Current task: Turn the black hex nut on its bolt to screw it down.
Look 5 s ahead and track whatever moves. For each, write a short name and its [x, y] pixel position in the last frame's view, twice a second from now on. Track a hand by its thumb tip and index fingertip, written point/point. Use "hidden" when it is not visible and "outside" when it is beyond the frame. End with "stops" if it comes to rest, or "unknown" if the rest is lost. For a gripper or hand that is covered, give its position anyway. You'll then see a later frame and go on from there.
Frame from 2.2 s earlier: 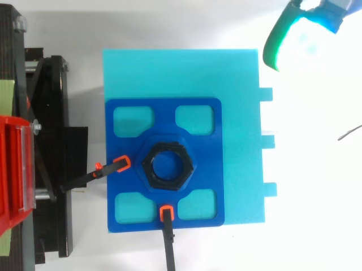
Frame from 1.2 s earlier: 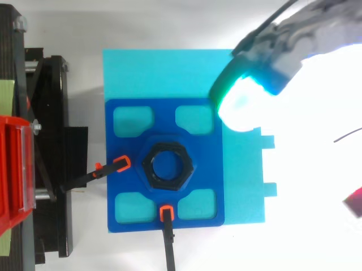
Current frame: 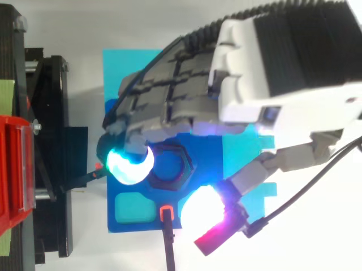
five-fingered robot hand: [191, 231]/[129, 172] [174, 237]/[124, 183] [167, 240]/[122, 189] [165, 244]/[122, 189] [160, 248]/[121, 188] [161, 245]/[126, 185] [165, 239]/[130, 181] [171, 229]/[133, 173] [182, 203]/[141, 150] [184, 199]/[143, 143] [178, 217]/[137, 159]

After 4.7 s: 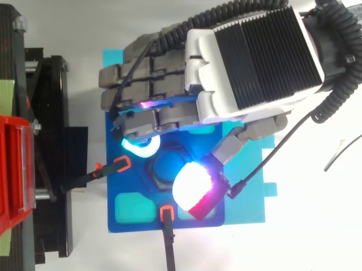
five-fingered robot hand: [182, 202]/[142, 144] [175, 227]/[134, 169] [168, 253]/[126, 193] [170, 246]/[128, 188] [173, 231]/[134, 176] [183, 191]/[146, 138] [180, 182]/[138, 125] [169, 216]/[125, 156] [160, 225]/[119, 169] [153, 233]/[112, 176] [153, 237]/[112, 180]

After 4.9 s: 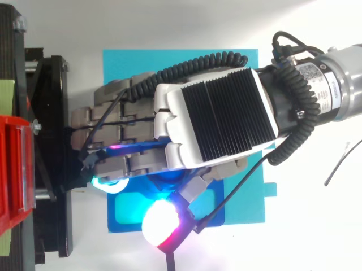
five-fingered robot hand: [152, 237]/[111, 180] [158, 238]/[118, 182] [161, 239]/[124, 183] [164, 240]/[129, 184] [172, 228]/[135, 174] [186, 196]/[143, 147] [193, 203]/[150, 150] [176, 233]/[129, 178] [163, 257]/[116, 201] [171, 254]/[131, 200] [176, 239]/[134, 188]

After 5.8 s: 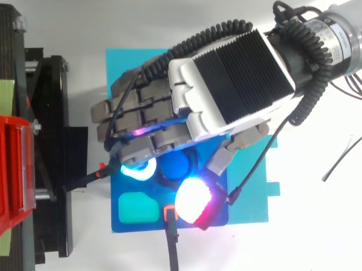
five-fingered robot hand: [185, 215]/[140, 168] [205, 176]/[161, 131] [214, 163]/[168, 116] [198, 197]/[151, 145] [176, 240]/[133, 188] [170, 262]/[130, 211] [168, 258]/[132, 208] [168, 255]/[135, 205] [173, 243]/[140, 195] [173, 242]/[137, 193] [174, 235]/[135, 186]

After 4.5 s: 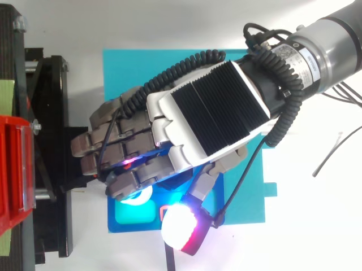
five-fingered robot hand: [173, 242]/[137, 193] [174, 235]/[135, 186] [182, 215]/[135, 170] [194, 192]/[145, 149] [194, 194]/[150, 147] [184, 218]/[139, 170] [174, 242]/[127, 193] [168, 255]/[121, 207] [168, 254]/[123, 206] [168, 252]/[125, 205] [172, 245]/[130, 199]

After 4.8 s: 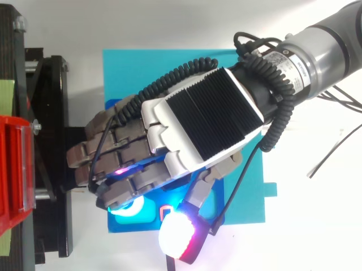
five-fingered robot hand: [170, 250]/[128, 203] [175, 238]/[133, 192] [179, 226]/[135, 181] [183, 214]/[135, 171] [187, 204]/[138, 163] [194, 190]/[143, 150] [188, 196]/[132, 153] [178, 215]/[122, 173] [172, 238]/[121, 197] [172, 247]/[126, 205] [174, 248]/[132, 206]

